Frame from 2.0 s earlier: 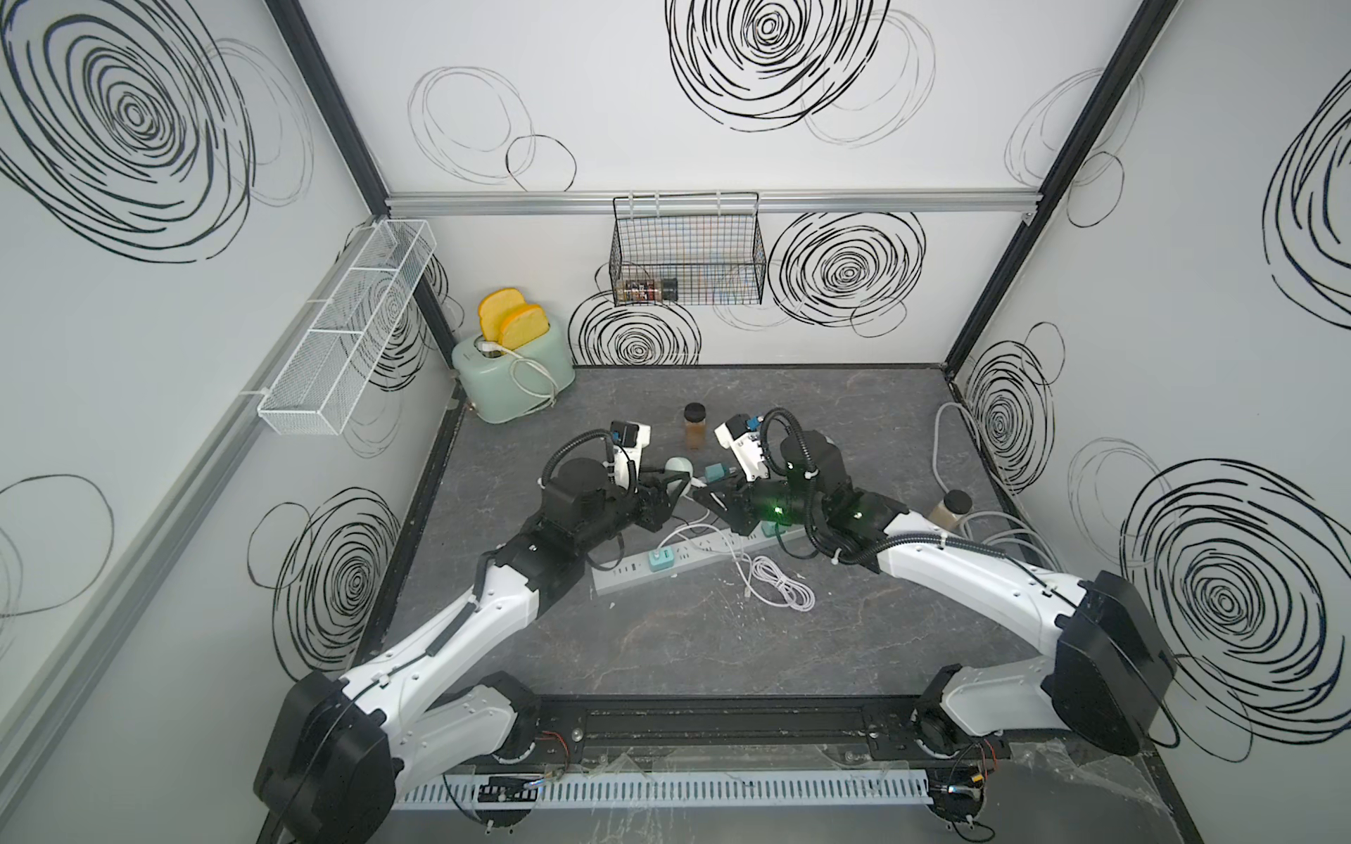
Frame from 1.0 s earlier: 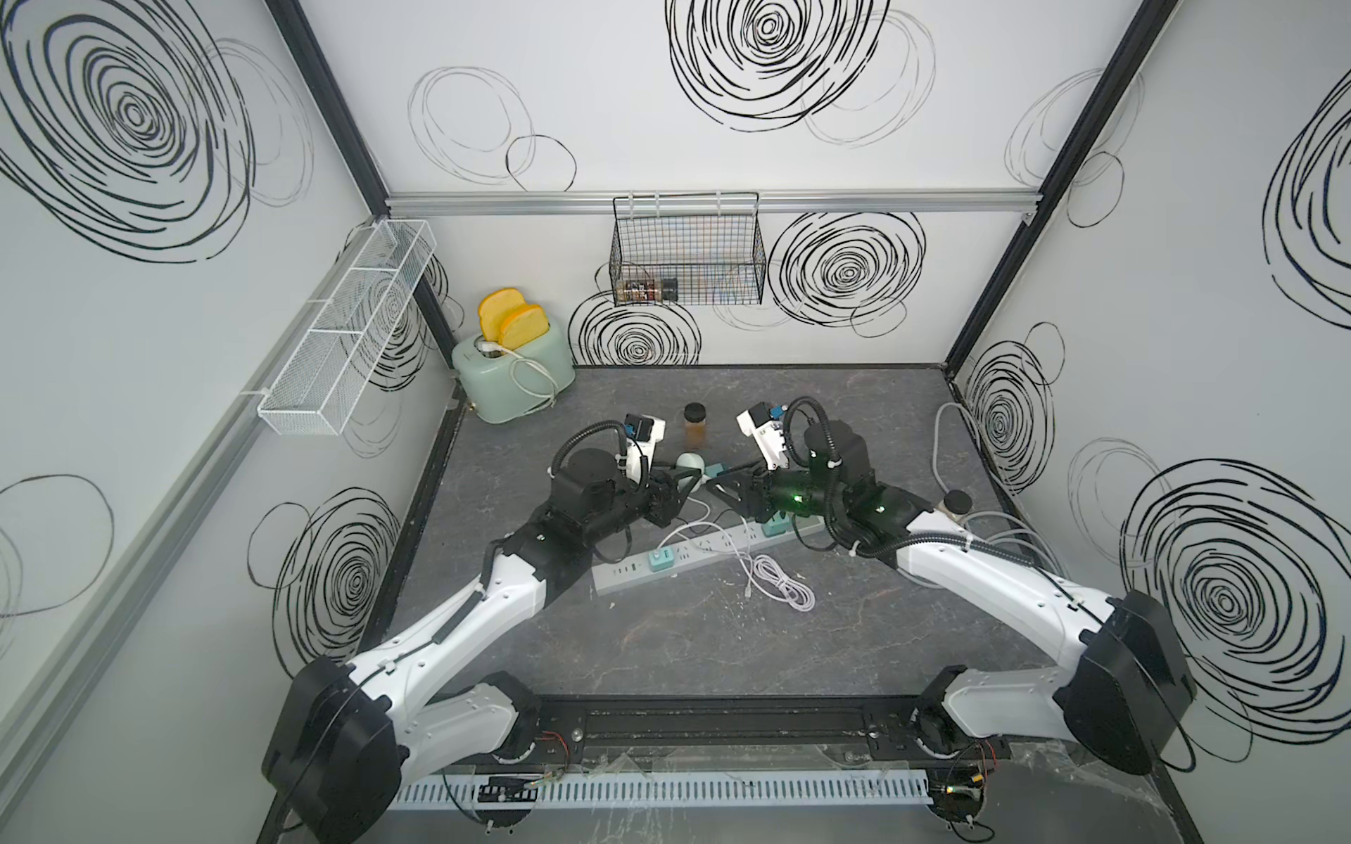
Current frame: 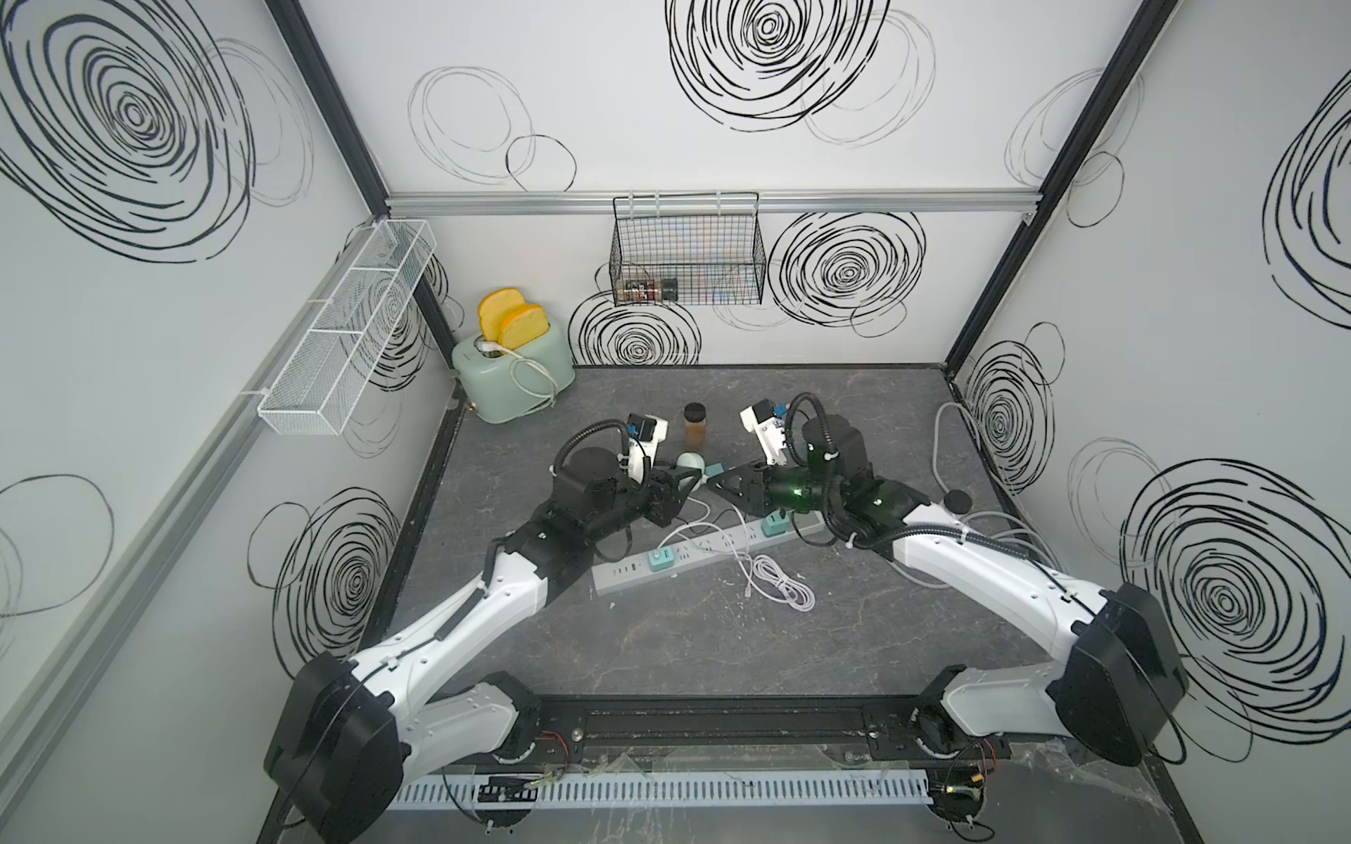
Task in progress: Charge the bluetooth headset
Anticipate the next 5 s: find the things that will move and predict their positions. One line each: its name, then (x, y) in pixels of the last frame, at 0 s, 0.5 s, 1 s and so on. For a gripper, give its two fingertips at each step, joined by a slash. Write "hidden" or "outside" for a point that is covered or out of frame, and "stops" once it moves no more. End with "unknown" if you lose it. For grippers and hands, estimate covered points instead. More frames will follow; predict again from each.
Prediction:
mint green earbud case: (690, 466) (688, 466) (684, 466) (684, 460) hidden hidden (606, 502) hidden hidden hidden (606, 502)
left gripper: (701, 471)/(690, 485) (699, 471)/(688, 485) (695, 471)/(686, 485) (695, 462)/(684, 477) (642, 492)/(622, 499) (621, 504)/(597, 509) (629, 475)/(619, 493) (639, 465)/(635, 494) (653, 482)/(644, 512) (670, 491)/(657, 520) (686, 466)/(670, 492)
right gripper: (709, 477)/(707, 485) (707, 477)/(705, 485) (703, 475)/(703, 485) (709, 471)/(709, 485) (765, 466)/(777, 494) (792, 464)/(808, 495) (791, 478)/(809, 506) (771, 502)/(795, 528) (772, 506)/(797, 532) (783, 492)/(807, 518) (782, 460)/(803, 482)

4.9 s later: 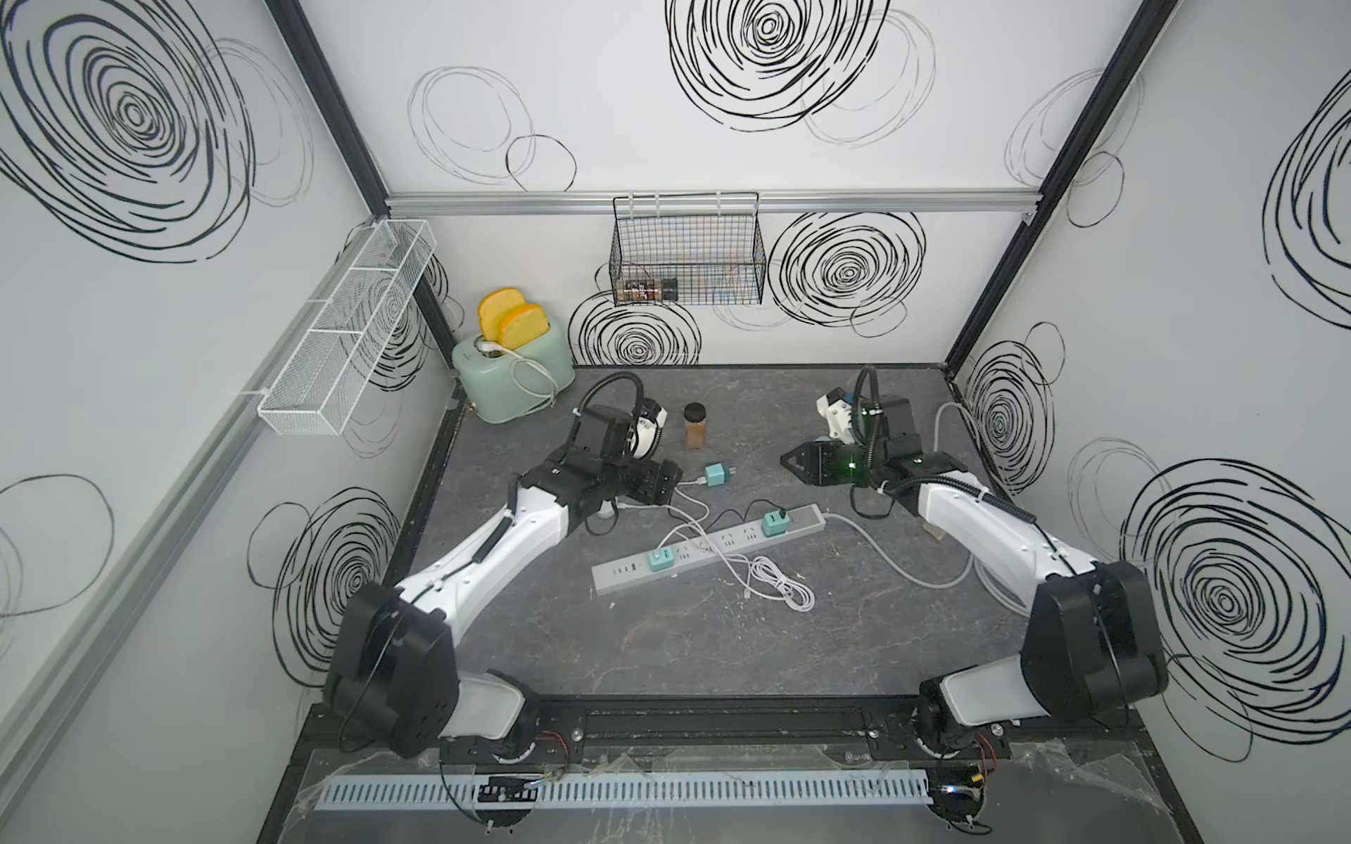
teal charger plug: (716, 475) (716, 475) hidden hidden hidden (724, 309) (716, 297) stops
short white charging cable: (688, 506) (688, 506) (688, 506) (689, 503) (697, 471) (714, 412) (718, 410) (719, 418) (725, 425) stops
left gripper: (682, 471)/(667, 498) (709, 462)/(688, 483) (730, 471)/(707, 485) (730, 464)/(706, 479) (728, 403)/(709, 417) (730, 314)/(717, 324) (723, 302)/(710, 310) (714, 298)/(700, 302) (712, 295)/(695, 296) (724, 300)/(703, 300) (721, 302)/(698, 300)
right gripper: (781, 458)/(802, 481) (785, 470)/(806, 490) (789, 476)/(812, 495) (798, 469)/(820, 489) (805, 462)/(826, 485) (806, 459)/(830, 491) (798, 466)/(811, 496) (787, 475)/(786, 499) (777, 478)/(768, 499) (770, 477)/(761, 491) (765, 477)/(758, 488)

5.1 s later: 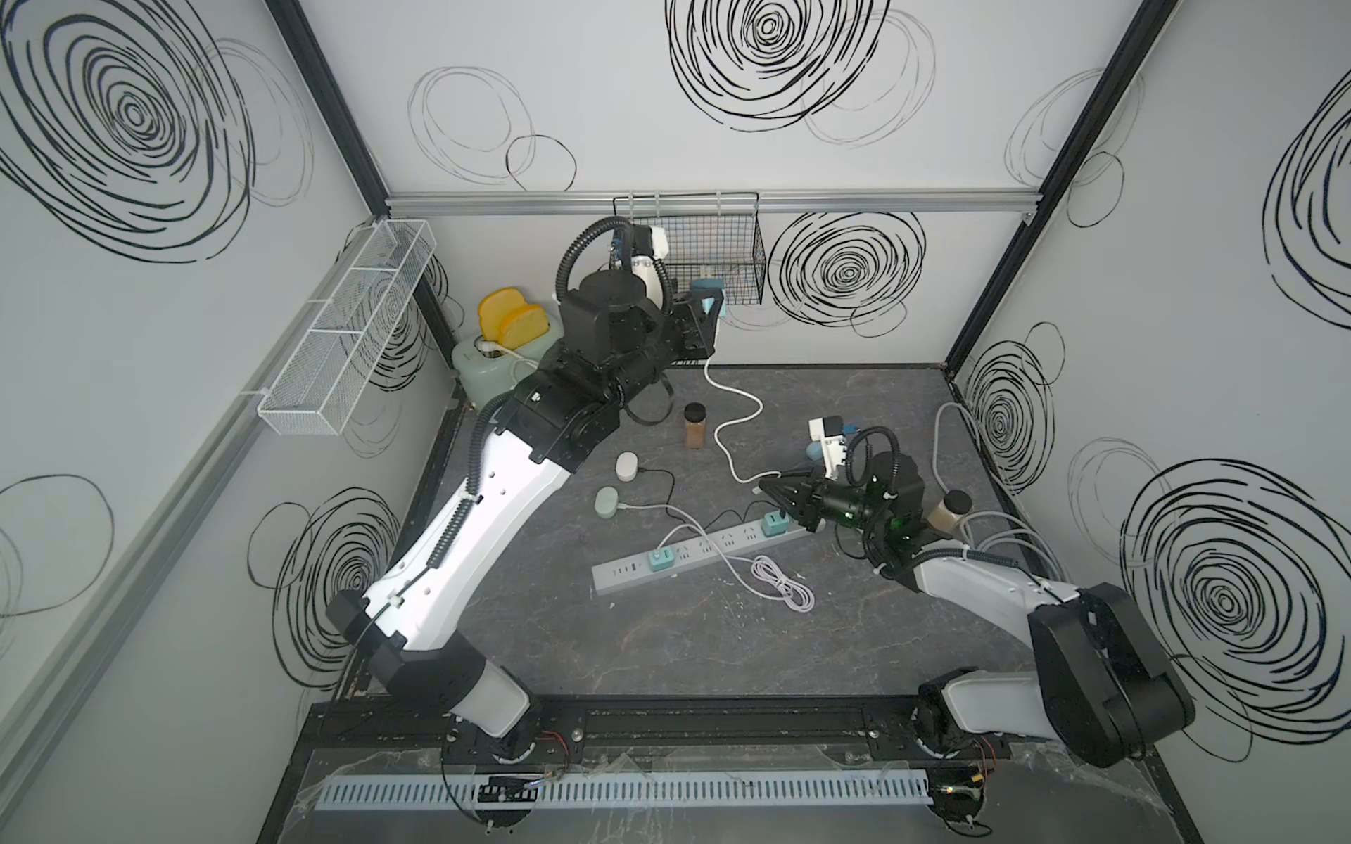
teal charger plug: (707, 295) (614, 369) hidden hidden (578, 519) hidden (578, 517) stops
short white charging cable: (733, 424) (675, 464) (635, 514) (614, 546) (630, 542) (644, 530) stops
left gripper: (720, 302)/(697, 300) (625, 371)/(608, 371) (589, 460)/(575, 468) (572, 493)/(569, 513) (604, 490)/(605, 519) (649, 531)/(634, 559) (682, 551)/(661, 578) (684, 550)/(667, 573) (686, 549)/(673, 568) (692, 551)/(680, 568) (695, 546)/(684, 563)
right gripper: (764, 477)/(758, 487) (747, 506)/(741, 519) (704, 542)/(699, 557) (679, 559)/(675, 576) (685, 544)/(680, 562) (692, 524)/(684, 543) stops

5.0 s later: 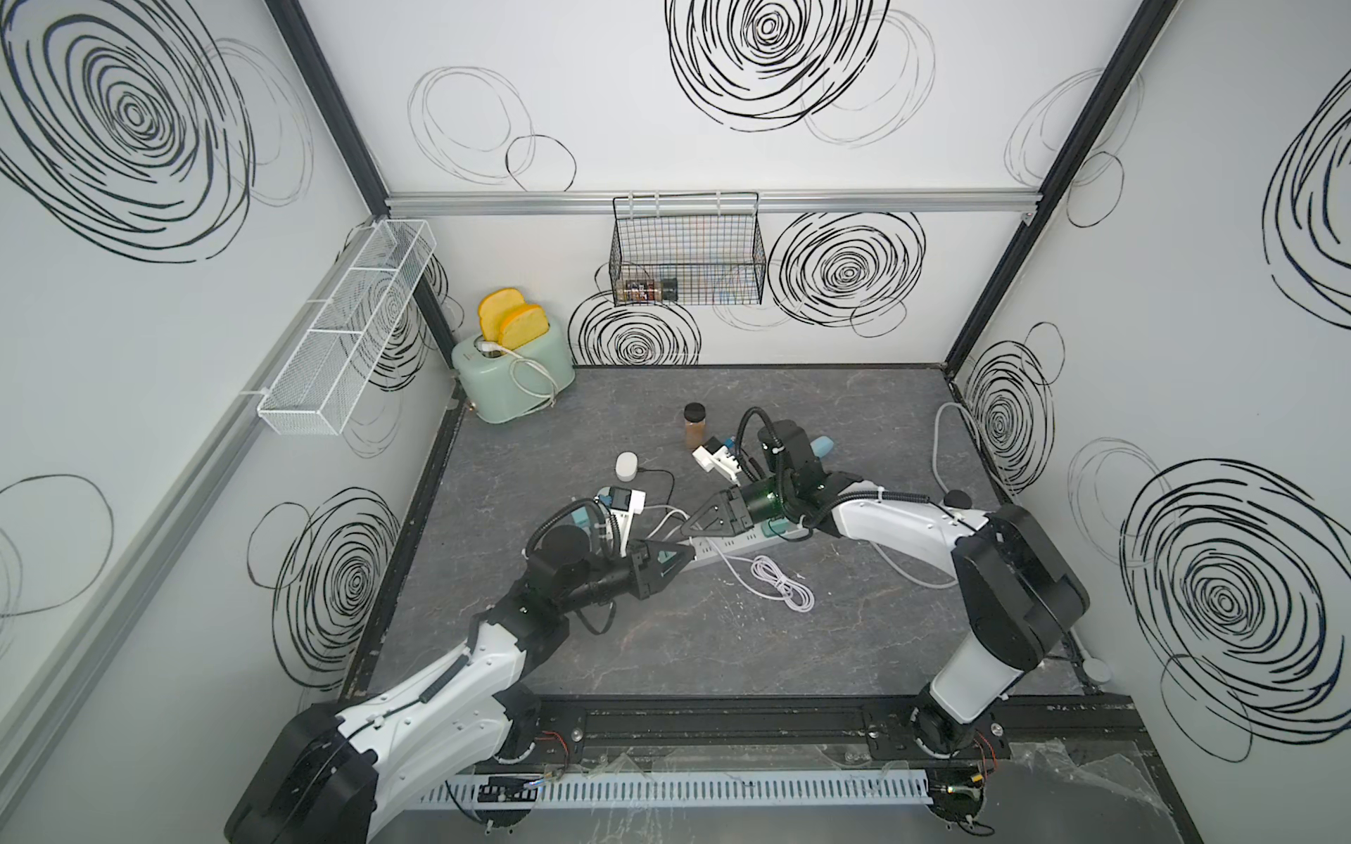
short white charging cable: (644, 523) (644, 523) (642, 523) (636, 511) (632, 498) (631, 494) (631, 493) (629, 492) (627, 490) (624, 475) (619, 457)
light blue earbud case: (819, 447) (819, 447) (819, 447) hidden (819, 447) (818, 449) (817, 452) (817, 454) (817, 455) (784, 453) (743, 450)
left gripper: (695, 546)/(684, 563) (692, 544)/(684, 559) (688, 541)/(679, 556) (675, 526)/(668, 539) (667, 509)/(662, 521) (665, 504)/(661, 515) (664, 504)/(660, 514) (662, 500)/(658, 511) (659, 497)/(655, 507) (654, 472)/(654, 481) (649, 443)/(654, 449)
right gripper: (692, 515)/(684, 534) (690, 515)/(684, 534) (687, 516)/(682, 534) (755, 472)/(762, 490) (801, 441)/(817, 460) (804, 442)/(823, 460) (804, 446)/(826, 462) (805, 448)/(826, 463) (806, 451)/(827, 464) (773, 446)/(788, 459) (730, 440)/(738, 453)

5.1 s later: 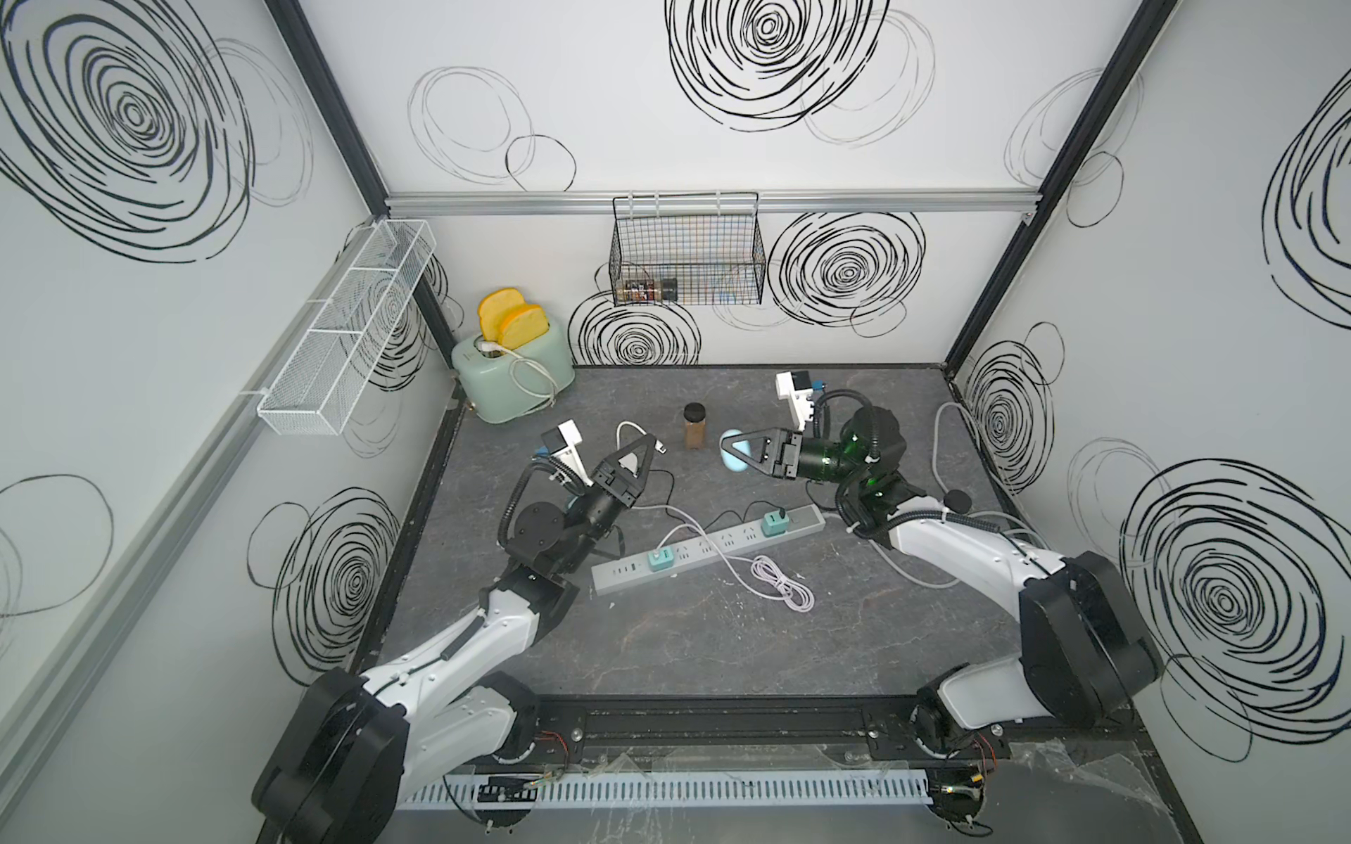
light blue earbud case: (735, 449) (716, 443) (747, 436) (794, 452) (842, 473) stops
left gripper: (648, 437)/(654, 443) (657, 442)/(665, 448) (664, 452)/(672, 458) (665, 462)/(673, 468) (665, 473)/(673, 479) stops
right gripper: (722, 439)/(728, 452) (703, 434)/(710, 445) (736, 426)/(741, 438) (786, 444)/(795, 456) (836, 468)/(853, 481) (832, 465)/(857, 476) (833, 457)/(859, 466) (837, 461)/(856, 468) (838, 452)/(859, 459) stops

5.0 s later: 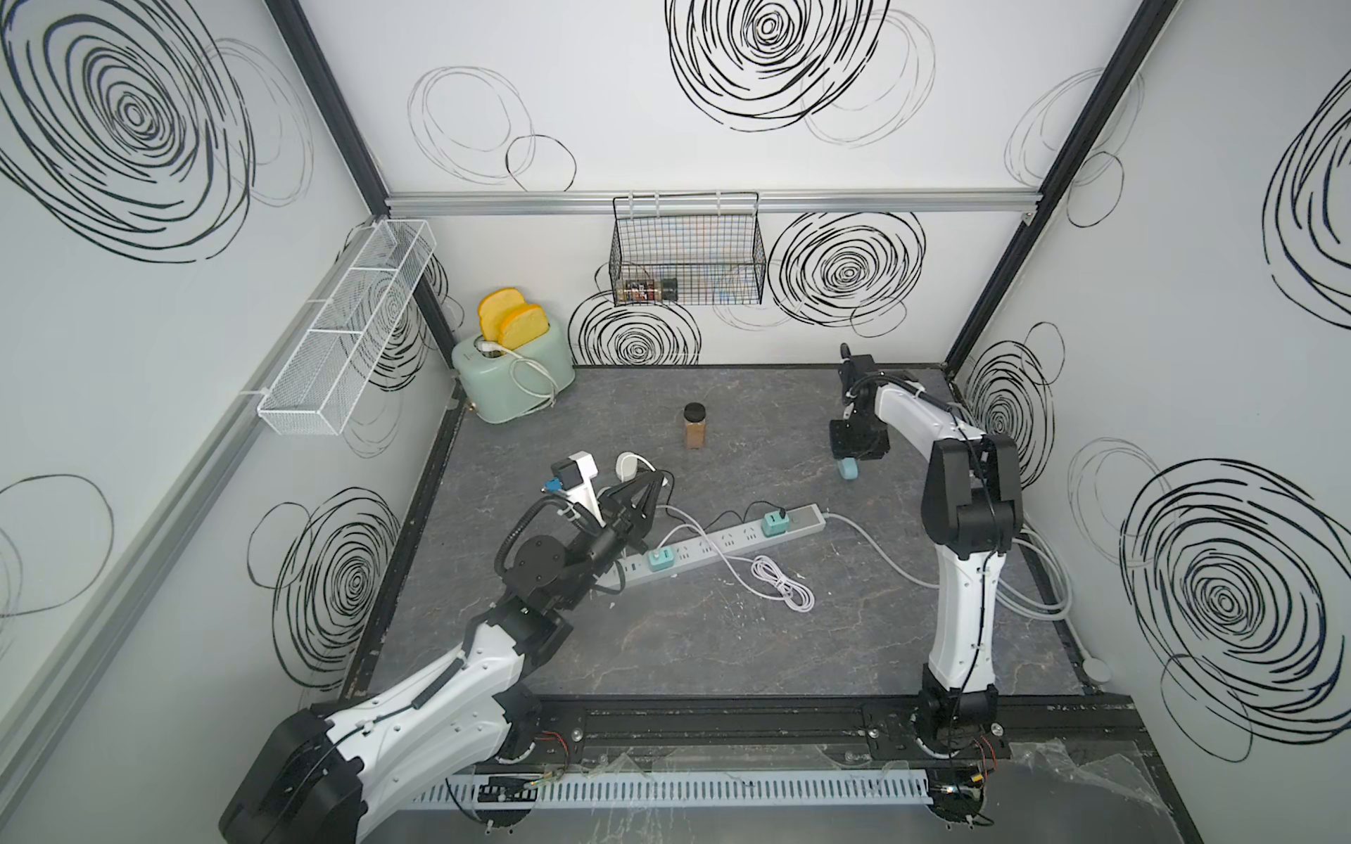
teal charger plug: hidden hidden hidden hidden hidden hidden (604, 521) hidden hidden hidden (659, 532)
short white charging cable: (629, 477) (629, 477) (629, 477) (629, 477) (629, 475) (639, 463) (663, 456) (674, 443) (673, 426) (667, 416) (659, 436)
light blue earbud case: (849, 466) (849, 466) (849, 466) (849, 466) (821, 449) (758, 434) (754, 440) (769, 438) (779, 430) (768, 418) (781, 419)
left gripper: (661, 473)/(667, 479) (661, 473)/(667, 479) (661, 473)/(667, 479) (661, 473)/(667, 479) (661, 471)/(667, 477) (669, 453)/(677, 459) (695, 444)/(703, 448) (704, 432)/(713, 436) (700, 410)/(709, 414) (693, 396)/(701, 400) (681, 420)/(690, 426)
right gripper: (836, 456)/(863, 458) (836, 458)/(861, 460) (834, 460)/(861, 462) (834, 460)/(859, 464) (815, 441)/(823, 452) (757, 433)/(762, 444) (756, 440)/(758, 451) (773, 438)/(775, 448) (783, 431)/(785, 442) (773, 420)/(774, 431) (785, 418)/(785, 429)

